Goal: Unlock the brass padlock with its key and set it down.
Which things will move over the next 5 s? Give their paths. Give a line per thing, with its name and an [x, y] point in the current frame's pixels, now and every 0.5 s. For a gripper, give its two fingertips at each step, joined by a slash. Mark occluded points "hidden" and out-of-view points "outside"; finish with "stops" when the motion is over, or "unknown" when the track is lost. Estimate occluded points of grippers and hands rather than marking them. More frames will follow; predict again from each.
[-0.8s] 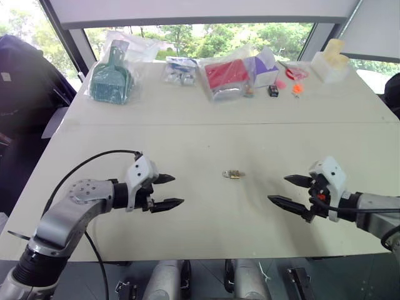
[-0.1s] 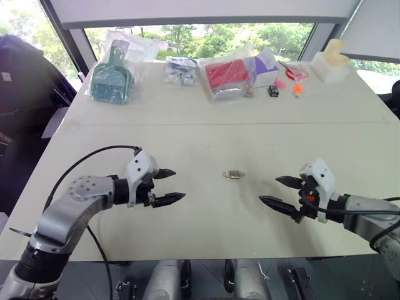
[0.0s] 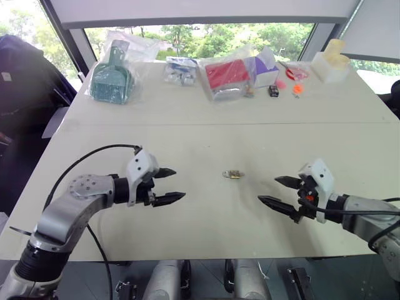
brass padlock: [232, 174] [236, 176] [235, 175] [237, 176] [230, 154] [223, 133] [223, 132] [223, 129] [224, 123] [227, 119] [225, 115]
small metal key: [242, 174] [246, 176] [245, 176] [247, 176] [241, 154] [234, 131] [235, 129] [234, 126] [235, 118] [238, 114] [236, 111]
left gripper: [177, 172]/[186, 194] [191, 145]/[195, 167] [237, 157]/[236, 176] [242, 167]/[241, 181] [236, 148]/[234, 161] [229, 129]/[227, 140] [229, 126]/[229, 137] [229, 123]/[230, 134] [230, 116]/[232, 126] [233, 112]/[235, 122] [231, 107]/[233, 118]
right gripper: [274, 179]/[258, 197] [274, 172]/[256, 188] [273, 174]/[251, 186] [273, 169]/[251, 181] [257, 152]/[237, 159] [241, 134]/[224, 136] [236, 131]/[227, 131] [233, 126]/[229, 126] [235, 115]/[232, 116] [238, 109]/[236, 111] [246, 103]/[244, 105]

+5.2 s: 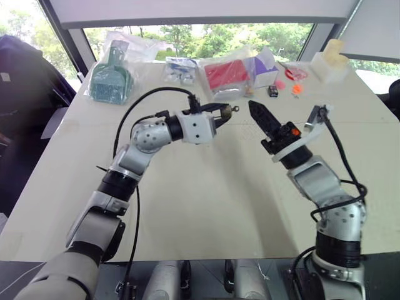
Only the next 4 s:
brass padlock: [223, 113] [227, 118] [230, 127] [230, 132] [229, 132] [229, 133] [230, 144] [232, 158] [233, 167]
small metal key: [234, 109] [240, 116] [243, 126] [243, 131] [242, 133] [241, 134] hidden hidden hidden
left gripper: [229, 105]/[231, 116] [235, 111]/[236, 124] [239, 119]/[238, 133] [237, 119]/[237, 138] [229, 110]/[231, 136] [221, 102]/[226, 133] [211, 119]/[218, 147] [199, 140]/[208, 165] [193, 153]/[203, 176]
right gripper: [251, 100]/[249, 103] [246, 122]/[236, 123] [240, 124]/[233, 126] [236, 127]/[230, 129] [235, 129]/[228, 131] [233, 131]/[227, 133] [233, 142]/[228, 144] [233, 156]/[229, 157] [229, 163]/[223, 166]

